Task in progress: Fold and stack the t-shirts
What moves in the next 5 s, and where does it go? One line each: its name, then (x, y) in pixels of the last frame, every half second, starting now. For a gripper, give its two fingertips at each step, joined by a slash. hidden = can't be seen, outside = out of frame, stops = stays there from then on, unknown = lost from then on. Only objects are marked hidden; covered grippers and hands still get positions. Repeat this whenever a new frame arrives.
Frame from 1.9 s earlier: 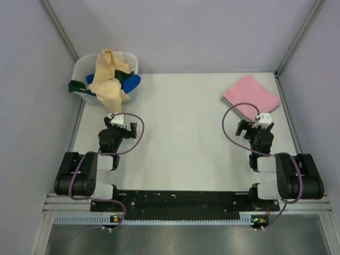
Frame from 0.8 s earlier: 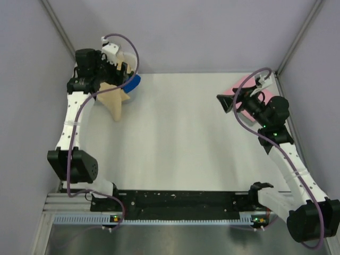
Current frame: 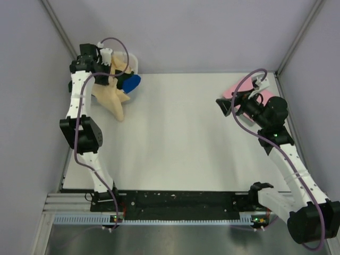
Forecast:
pale yellow t-shirt: (110, 85) (109, 81) (149, 145) (178, 141) (173, 132) (175, 131) (183, 121) (181, 108) (194, 115) (193, 123) (193, 124)
robot's left gripper: (107, 84)/(107, 84) (85, 23)/(85, 23) (135, 72)/(135, 72) (158, 102)/(158, 102) (153, 107)/(153, 107) (151, 106)/(151, 106) (144, 92)/(144, 92) (130, 81)/(130, 81) (133, 91)/(133, 91) (148, 87)/(158, 98) (155, 116)/(159, 131)
robot's right gripper: (217, 99)/(232, 93) (214, 97)/(228, 90) (206, 102)/(217, 94) (197, 119)/(210, 110) (194, 135)/(206, 128) (199, 132)/(206, 129) (215, 106)/(215, 106) (237, 80)/(238, 80) (249, 67)/(249, 67) (214, 71)/(231, 70) (209, 123)/(225, 119)

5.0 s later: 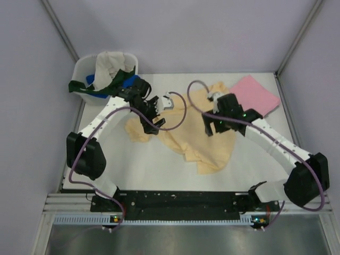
pale yellow t-shirt: (193, 124) (193, 124) (193, 123) (186, 113) (187, 113) (192, 116) (196, 111) (230, 131) (226, 123) (224, 104) (216, 110)
robot's left gripper: (154, 118)/(158, 133) (146, 125)/(151, 138) (148, 125)/(153, 138) (160, 124)/(162, 139) (160, 127)/(162, 137) (166, 128)/(166, 128) (145, 104)/(145, 104) (131, 99)/(131, 99) (128, 104)/(128, 104) (106, 81)/(106, 81) (80, 85)/(80, 85)
robot's right gripper: (206, 132)/(221, 126) (204, 180)/(202, 166) (202, 162)/(202, 161) (221, 115)/(222, 114) (240, 97)/(241, 97) (253, 90)/(253, 90) (267, 78)/(268, 78) (319, 61)/(319, 61) (237, 56)/(237, 55) (284, 45)/(285, 44) (332, 69)/(333, 68)

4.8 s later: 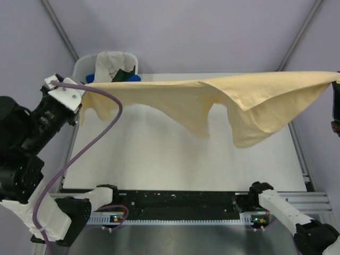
pale yellow t-shirt: (226, 102) (203, 122) (179, 141) (177, 145) (177, 147) (177, 147) (177, 147) (177, 144) (178, 136) (187, 124) (202, 111)
robot's left gripper: (85, 85)/(85, 85) (95, 82)/(95, 82) (134, 106)/(134, 106) (147, 135)/(149, 142) (131, 122)/(135, 127) (136, 120)/(141, 126) (141, 125)/(141, 125) (133, 116)/(133, 116) (113, 102)/(113, 102) (109, 108)/(109, 108) (80, 76)/(80, 76)
robot's right gripper: (338, 68)/(339, 67) (283, 36)/(284, 36) (231, 66)/(231, 65) (229, 96)/(229, 96) (229, 94)/(230, 93) (230, 94)/(230, 94) (231, 93)/(232, 93) (236, 92)/(236, 92) (250, 63)/(250, 63) (250, 65)/(251, 65) (295, 26)/(296, 26)

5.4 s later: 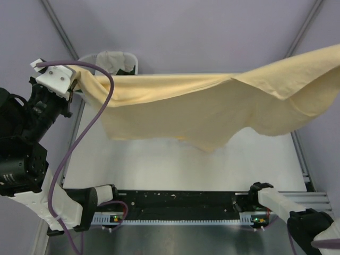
pale yellow t-shirt: (214, 101) (213, 124) (186, 136) (186, 125) (185, 128) (184, 126) (182, 121) (183, 117) (185, 120) (165, 118) (173, 102)
robot's left gripper: (75, 78)/(75, 78) (94, 94)/(94, 94) (123, 109)/(123, 109) (126, 104)/(134, 108) (112, 112)/(123, 120) (110, 143)/(120, 147) (120, 150)/(120, 150) (101, 137)/(101, 137) (79, 113)/(79, 113) (55, 88)/(55, 88) (64, 69)/(64, 69)
robot's right gripper: outside (302, 2)/(303, 2) (225, 55)/(226, 55) (218, 57)/(225, 54) (215, 107)/(233, 106) (221, 156)/(234, 159) (222, 151)/(222, 151) (227, 116)/(228, 116) (233, 118)/(233, 117) (251, 88)/(251, 88) (236, 45)/(237, 45)

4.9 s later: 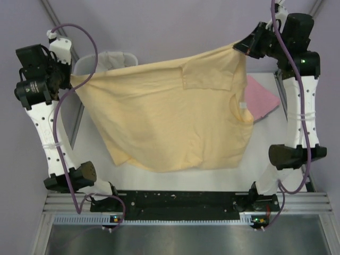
pale yellow t-shirt: (174, 110) (170, 80) (177, 124) (173, 137) (174, 131) (174, 131) (174, 131) (173, 128) (174, 126) (174, 124) (172, 122)
robot's left gripper: (67, 76)/(67, 76) (61, 71)/(61, 71) (90, 142)/(90, 142) (101, 169)/(101, 169) (104, 145)/(104, 145) (106, 147)/(106, 147) (106, 146)/(106, 146) (105, 142)/(105, 142) (106, 135)/(106, 135) (104, 132)/(104, 132) (94, 117)/(100, 117)
robot's right gripper: (235, 46)/(235, 46) (256, 58)/(256, 58) (230, 144)/(230, 144) (225, 151)/(225, 151) (218, 125)/(227, 128) (221, 152)/(234, 154) (227, 166)/(227, 166) (223, 131)/(224, 131) (223, 104)/(223, 104) (222, 97)/(222, 98) (215, 92)/(223, 93)

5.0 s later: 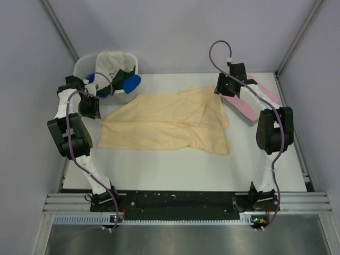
pale yellow t-shirt: (172, 122) (172, 122) (172, 122) (172, 120) (173, 115) (170, 132) (167, 150) (168, 153) stops
robot's left gripper: (96, 118)/(101, 118) (93, 124)/(103, 129) (102, 145)/(109, 155) (104, 144)/(104, 144) (88, 120)/(88, 120) (85, 144)/(85, 144) (90, 178)/(91, 180) (87, 141)/(94, 147) (99, 128)/(107, 131) (100, 133)/(108, 136) (112, 123)/(120, 128)
robot's right gripper: (215, 92)/(222, 93) (222, 108)/(240, 112) (219, 147)/(229, 152) (229, 141)/(230, 141) (240, 117)/(241, 117) (238, 141)/(239, 141) (234, 163)/(236, 164) (235, 130)/(248, 136) (194, 99)/(202, 98) (178, 111)/(184, 109) (179, 111)/(183, 109)

